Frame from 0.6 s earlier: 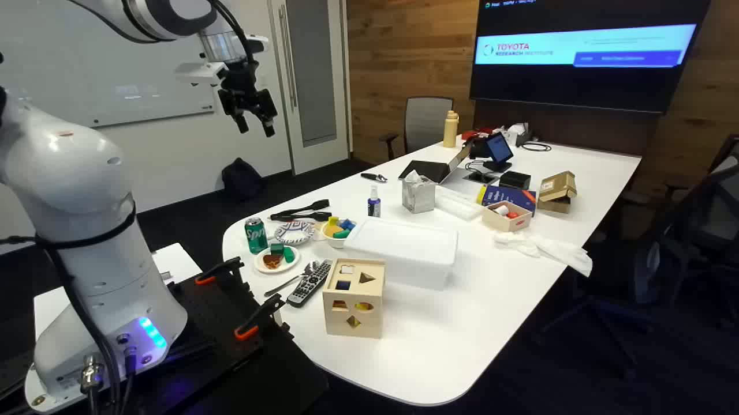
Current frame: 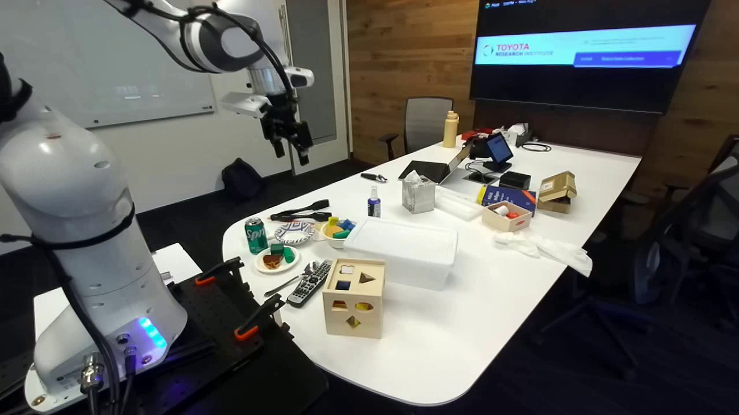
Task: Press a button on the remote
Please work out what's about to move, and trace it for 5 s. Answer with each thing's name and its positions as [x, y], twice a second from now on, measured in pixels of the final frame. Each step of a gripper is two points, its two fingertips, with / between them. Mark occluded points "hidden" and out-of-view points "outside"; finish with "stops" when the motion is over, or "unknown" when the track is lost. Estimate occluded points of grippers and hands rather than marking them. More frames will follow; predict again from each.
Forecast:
gripper: [305, 163]/[282, 156] [326, 216]/[307, 204] [330, 249]/[317, 232] [322, 266]/[315, 248] [312, 276]/[313, 264] [318, 275]/[318, 274] [315, 276]/[316, 276] [313, 280]/[313, 280] [315, 276]/[315, 276] stops

